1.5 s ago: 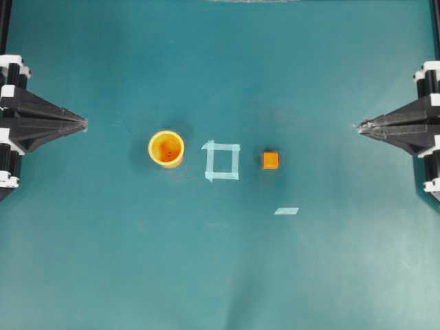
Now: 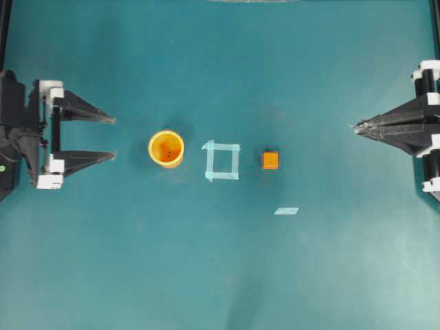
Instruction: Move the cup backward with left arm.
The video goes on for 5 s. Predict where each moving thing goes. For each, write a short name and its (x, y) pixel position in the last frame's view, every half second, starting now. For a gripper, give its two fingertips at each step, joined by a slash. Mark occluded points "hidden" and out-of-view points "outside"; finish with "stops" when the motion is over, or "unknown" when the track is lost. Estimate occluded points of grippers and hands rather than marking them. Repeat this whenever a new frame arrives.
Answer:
orange cup: (166, 149) (167, 149) (169, 149) (177, 149) (184, 155) (186, 144) (183, 107) (178, 63) (177, 26) (173, 5) (174, 5)
robot's left gripper: (123, 113)/(124, 157) (155, 127)/(155, 166) (173, 136)/(173, 174) (187, 129)/(187, 168) (205, 141)/(205, 178) (207, 141)/(206, 175) (200, 90)/(206, 123) (190, 36)/(202, 67) (187, 1)/(203, 30) outside/(200, 10) outside/(200, 9)

